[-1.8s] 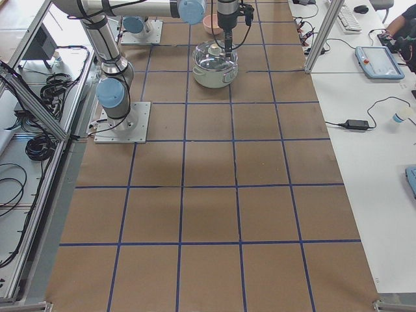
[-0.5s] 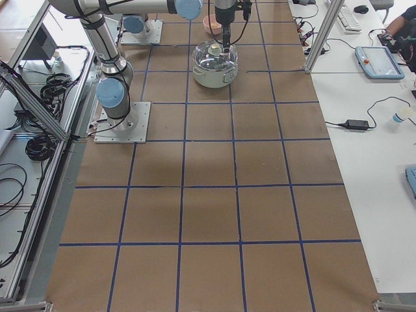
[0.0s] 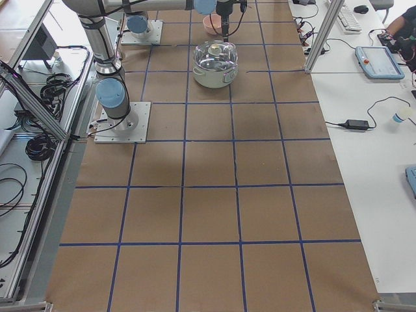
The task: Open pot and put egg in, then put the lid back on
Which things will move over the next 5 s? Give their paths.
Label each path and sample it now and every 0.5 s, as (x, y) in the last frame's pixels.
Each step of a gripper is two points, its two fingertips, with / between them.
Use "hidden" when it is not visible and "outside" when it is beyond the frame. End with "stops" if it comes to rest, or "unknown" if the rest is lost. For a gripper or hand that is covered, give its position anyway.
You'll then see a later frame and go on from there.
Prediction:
robot's left gripper: outside (219, 3)/(219, 10) (217, 12)/(217, 20) (217, 17)/(216, 25) (217, 18)/(215, 25) (216, 19)/(215, 26) (214, 22)/(213, 29) stops
robot's right gripper: (226, 30)/(226, 42) (221, 37)/(220, 48) (219, 43)/(218, 55) (218, 45)/(218, 54) (217, 48)/(216, 54) (222, 41)/(221, 47) (226, 37)/(226, 43) (223, 43)/(222, 50) stops

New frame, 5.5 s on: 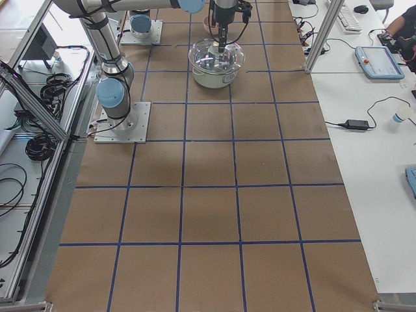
brown egg: hidden hidden hidden hidden hidden hidden hidden (222, 55) (221, 58) (221, 62) (221, 65)
robot's left gripper: (213, 26)/(213, 31) (214, 27)/(213, 31) (214, 27)/(213, 30) (217, 19)/(217, 23) (222, 14)/(222, 17) (224, 25)/(225, 28) (224, 39)/(225, 43) (220, 50)/(222, 54) (224, 58)/(226, 61) (224, 62)/(226, 65) (225, 61)/(229, 65)

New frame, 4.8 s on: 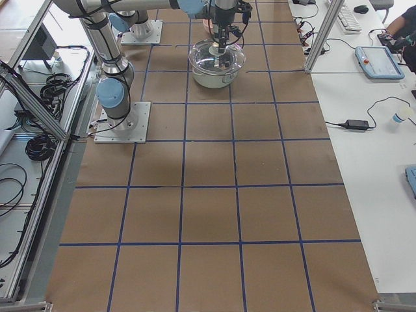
robot's left gripper: (225, 64)/(228, 67) (226, 52)/(232, 57) (224, 30)/(230, 35) (218, 5)/(221, 12) outside outside stops
robot's right gripper: (222, 46)/(221, 53) (221, 46)/(221, 53) (222, 42)/(222, 49) (224, 33)/(224, 40) (223, 39)/(222, 45) (223, 43)/(222, 49) (222, 44)/(221, 50) stops

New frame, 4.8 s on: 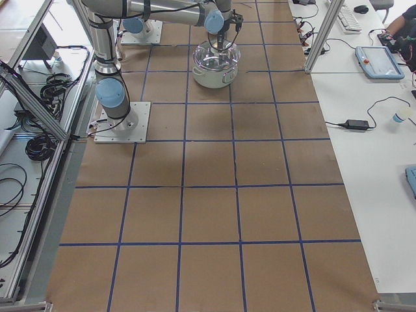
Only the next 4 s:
robot's right gripper: (221, 46)/(220, 53) (220, 46)/(219, 52) (219, 46)/(218, 52) (217, 48)/(216, 54) (217, 48)/(216, 54) (218, 48)/(217, 54) (220, 44)/(218, 54) (233, 36)/(231, 49) (238, 33)/(235, 47)

